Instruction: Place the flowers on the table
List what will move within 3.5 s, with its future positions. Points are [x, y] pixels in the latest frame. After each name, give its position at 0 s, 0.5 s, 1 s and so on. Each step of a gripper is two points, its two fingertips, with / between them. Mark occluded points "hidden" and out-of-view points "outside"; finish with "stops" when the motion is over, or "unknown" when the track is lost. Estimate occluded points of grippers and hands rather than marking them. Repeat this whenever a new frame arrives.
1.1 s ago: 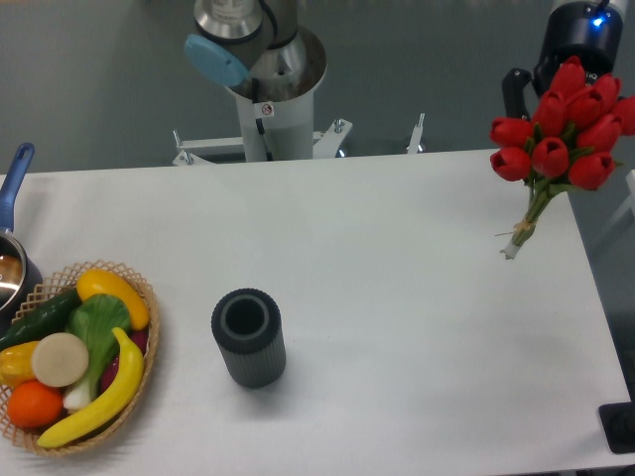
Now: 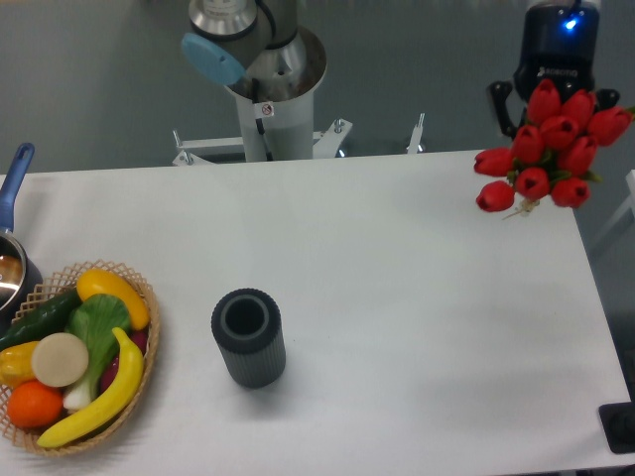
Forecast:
red tulip bouquet: [548, 151] [499, 216] [467, 264] [454, 290] [445, 313] [440, 337] [440, 354] [440, 354]
gripper: [559, 176]/[522, 173] [521, 216]/[487, 215] [484, 262]/[454, 258] [472, 280]/[445, 276] [464, 309]/[438, 303] [457, 321]/[428, 313] [480, 311]/[424, 296] [531, 243]/[465, 230]

